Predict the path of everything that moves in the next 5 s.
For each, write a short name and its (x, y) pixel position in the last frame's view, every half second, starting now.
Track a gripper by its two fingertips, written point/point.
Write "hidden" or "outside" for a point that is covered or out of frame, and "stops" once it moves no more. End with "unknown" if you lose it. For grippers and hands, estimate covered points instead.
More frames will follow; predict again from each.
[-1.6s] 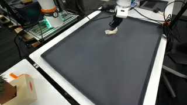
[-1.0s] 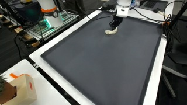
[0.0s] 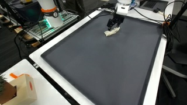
gripper: (109, 31)/(117, 28) (109, 27)/(117, 24) (110, 20)/(118, 17) (111, 15)/(121, 12) (108, 16)/(119, 12) (103, 21)/(114, 18) (98, 25)/(109, 24) (96, 29)/(106, 29) (95, 32)/(105, 34) (96, 33)/(106, 36) (99, 33)/(109, 36)

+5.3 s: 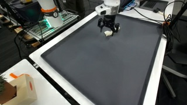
gripper: (102, 32)/(112, 35) (106, 30)/(116, 33) (108, 28)/(119, 31) (112, 26)/(122, 29) (114, 25)/(124, 28) (116, 24)/(126, 26) (117, 23)/(127, 25) (118, 23)/(128, 25) (120, 23)/(130, 23) (120, 22)/(129, 21) (119, 21)/(127, 17)

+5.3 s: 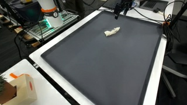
gripper: (116, 19)/(124, 15) (113, 15)/(121, 11) (112, 14)/(120, 10) (113, 19)/(120, 15) (112, 28)/(117, 22) (112, 32)/(116, 26) (112, 33)/(115, 27) (112, 33)/(114, 30) (113, 32)/(114, 31) stops

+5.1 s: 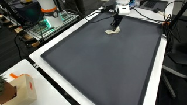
gripper: (114, 31)/(114, 31) (114, 31)/(116, 29) (114, 31)/(119, 27) (114, 28)/(119, 23) (114, 20)/(120, 16) (116, 16)/(123, 12) (117, 15)/(126, 10) (116, 16)/(127, 10) (109, 22)/(121, 16) (103, 28)/(114, 24) (98, 32)/(109, 30)

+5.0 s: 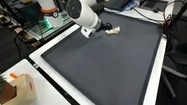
gripper: (98, 32)/(109, 30) (98, 34)/(108, 33) (100, 33)/(110, 33) (103, 33)/(114, 34) (106, 33)/(117, 33) (109, 32)/(120, 32) (112, 31)/(122, 30) (118, 28)/(125, 26) (121, 26)/(125, 25) (124, 25)/(125, 25) (126, 24)/(126, 25)

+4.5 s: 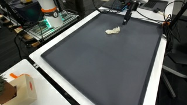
gripper: (124, 25)/(125, 25) (126, 24)/(126, 25) (126, 24)/(126, 25) (124, 22)/(124, 23) (121, 22)/(121, 22) (118, 21)/(119, 21) (117, 22)/(117, 22) (115, 24)/(117, 22) (113, 25)/(118, 21) (110, 24)/(118, 18) (108, 22)/(118, 16)

